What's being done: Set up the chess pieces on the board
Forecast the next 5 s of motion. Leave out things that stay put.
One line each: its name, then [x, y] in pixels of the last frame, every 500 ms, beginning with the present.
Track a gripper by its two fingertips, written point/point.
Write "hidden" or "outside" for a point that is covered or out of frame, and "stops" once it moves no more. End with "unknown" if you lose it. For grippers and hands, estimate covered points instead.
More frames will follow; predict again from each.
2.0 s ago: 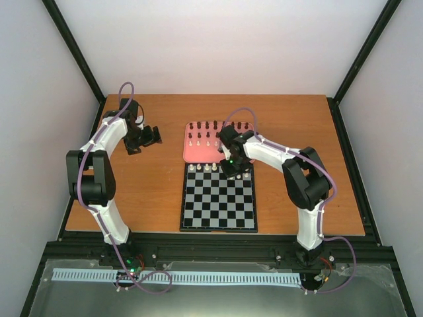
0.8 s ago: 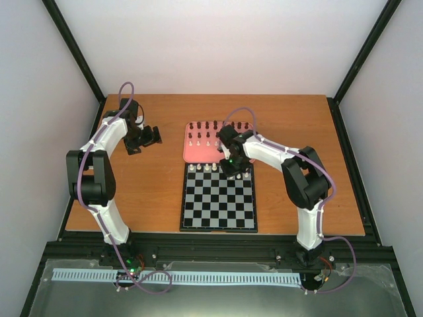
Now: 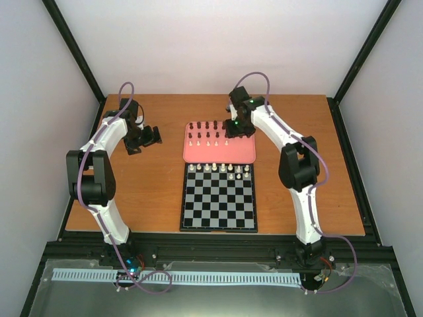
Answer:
white pawn: [226, 143] [226, 143] [226, 143] [226, 143] [227, 144] [228, 146] hidden [223, 178] stops
robot's right gripper: [227, 136]/[237, 134] [223, 143]/[232, 142] [223, 143]/[229, 142] [224, 142]/[228, 141] [226, 142]/[227, 142] [223, 148]/[224, 147] [224, 173]/[225, 173] [221, 175]/[222, 175] stops

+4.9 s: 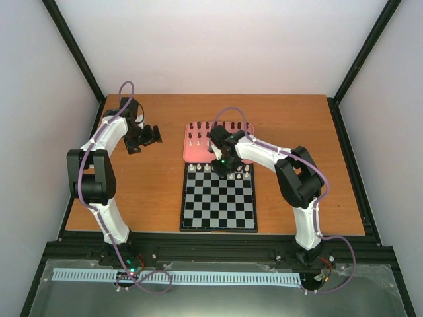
white pawn: hidden hidden hidden [216, 143] [216, 143] [216, 143] [216, 143] hidden hidden [215, 176] [215, 176]
robot's right gripper: [219, 175]/[223, 173] [220, 172]/[223, 171] [215, 150]/[224, 146] [216, 142]/[225, 140] [213, 141]/[220, 140] [214, 144]/[218, 143] [216, 144]/[217, 144] [213, 155]/[215, 155] [215, 172]/[216, 172] stops

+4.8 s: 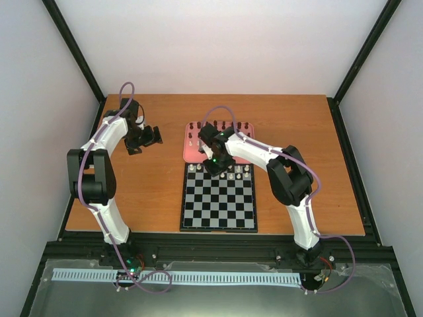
robot's right gripper: [213, 175]/[214, 174] [214, 176]/[216, 175] [213, 176]/[217, 174] [205, 148]/[214, 143] [208, 143]/[217, 140] [204, 142]/[210, 140] [206, 144]/[208, 143] [208, 144]/[209, 143] [206, 163]/[207, 162] [206, 173]/[207, 172] [206, 176]/[207, 175]

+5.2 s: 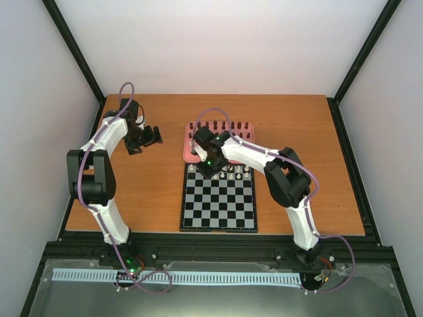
robot's right gripper: [205, 176]/[206, 175] [205, 175]/[206, 174] [205, 176]/[208, 174] [204, 174]/[209, 171] [195, 143]/[203, 139] [197, 144]/[203, 141] [196, 142]/[203, 139] [195, 143]/[200, 141] [197, 143]/[198, 142] [200, 140]/[201, 140] [194, 167]/[195, 166]

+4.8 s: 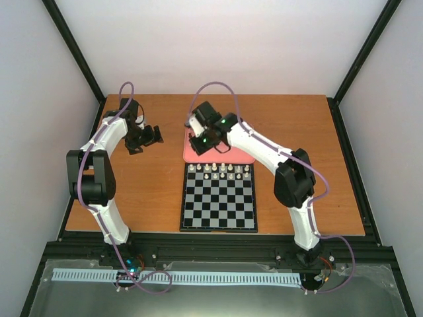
robot's right gripper: [194, 148]/[195, 148] [199, 175]/[200, 174] [196, 172]/[197, 172] [195, 173]/[196, 172] [195, 174]/[197, 173] [195, 175]/[198, 173] [196, 174]/[199, 171] [187, 150]/[196, 144] [189, 147]/[197, 143] [186, 146]/[192, 143] [187, 146]/[193, 143]

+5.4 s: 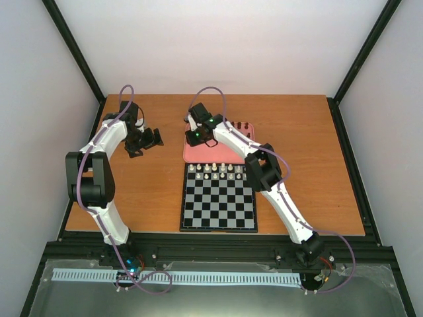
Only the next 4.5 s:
robot's right gripper: [188, 142]/[192, 141] [190, 142]/[191, 142] [190, 148]/[191, 148] [190, 175]/[191, 175] [188, 172]/[189, 172] [188, 174]/[189, 173] [188, 175]/[191, 173] [189, 175]/[193, 171] [192, 157]/[206, 148] [238, 135]/[261, 131]

